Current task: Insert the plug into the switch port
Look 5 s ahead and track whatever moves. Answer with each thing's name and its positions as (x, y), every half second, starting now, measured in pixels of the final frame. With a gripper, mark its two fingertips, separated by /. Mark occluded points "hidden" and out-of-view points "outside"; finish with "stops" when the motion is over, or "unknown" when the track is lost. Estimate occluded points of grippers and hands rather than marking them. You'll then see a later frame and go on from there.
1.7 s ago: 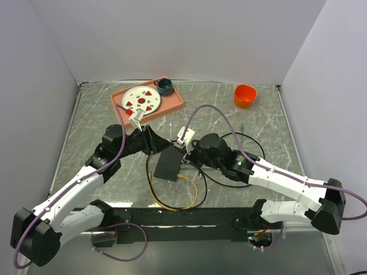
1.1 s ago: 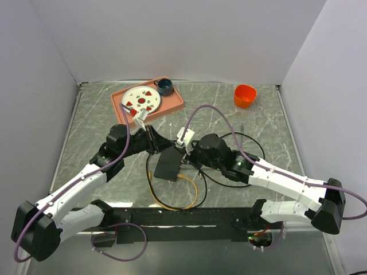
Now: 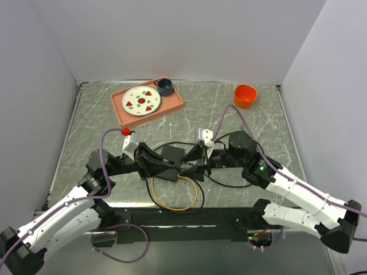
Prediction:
robot's left gripper: (174, 163)/(174, 165) (176, 163)/(176, 165) (168, 147)/(173, 165) (166, 136)/(176, 147) (179, 141)/(184, 147) (183, 147)/(187, 153) (185, 149)/(186, 149) (185, 150)/(185, 150) (184, 148)/(186, 151) (169, 138)/(182, 144) (156, 145)/(170, 144)
robot's right gripper: (179, 173)/(180, 160) (173, 174)/(173, 171) (181, 161)/(181, 161) (187, 161)/(187, 161) (186, 162)/(186, 162) (187, 161)/(187, 161) (185, 164)/(188, 158) (183, 163)/(187, 153) (185, 157)/(185, 157) (196, 144)/(196, 144) (198, 149)/(198, 149)

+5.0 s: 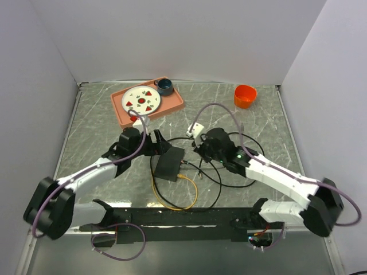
black cable with plug: (203, 169) (202, 171) (203, 172) (204, 172) (204, 172) (204, 172) (204, 172) (203, 173) (201, 176) (200, 178) (200, 182)
yellow network cable: (175, 193) (175, 193) (176, 193) (176, 193) (176, 193) (176, 193) (176, 193) (174, 193) (171, 194) (168, 195) (164, 197)
robot's left gripper: (156, 146)/(171, 145) (160, 151)/(174, 150) (167, 149)/(180, 148) (165, 149)/(178, 148) (165, 150)/(178, 149) (167, 150)/(179, 149) (167, 150)/(178, 149) (167, 150)/(178, 149) (167, 150)/(174, 150) (167, 150)/(173, 150) (170, 150)/(175, 150)
robot's right gripper: (198, 150)/(198, 150) (194, 155)/(194, 155) (195, 158)/(195, 157) (197, 161)/(197, 161) (195, 160)/(195, 160) (194, 160)/(194, 160) (194, 159)/(194, 159) (192, 160)/(192, 160) (190, 163)/(190, 163) (188, 163)/(189, 163) (189, 165)/(189, 165)

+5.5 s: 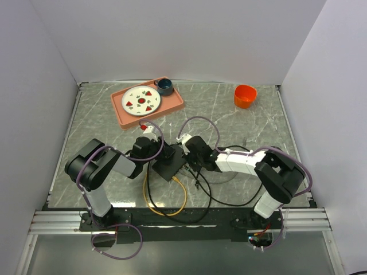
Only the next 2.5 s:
black network switch: (170, 163) (174, 163) (177, 164) (174, 167) stops
black cable with plug: (201, 182) (204, 181) (205, 180) (206, 177) stops
yellow network cable: (165, 197) (167, 197) (170, 197) (174, 199) stops
robot's left gripper: (171, 151)/(176, 150) (174, 151)/(180, 151) (177, 152)/(184, 152) (166, 155)/(181, 154) (156, 152)/(172, 150) (138, 128)/(155, 127)
robot's right gripper: (190, 164)/(190, 164) (193, 164)/(193, 163) (196, 164)/(196, 164) (186, 159)/(188, 156) (171, 145)/(183, 134) (181, 129)/(197, 118)

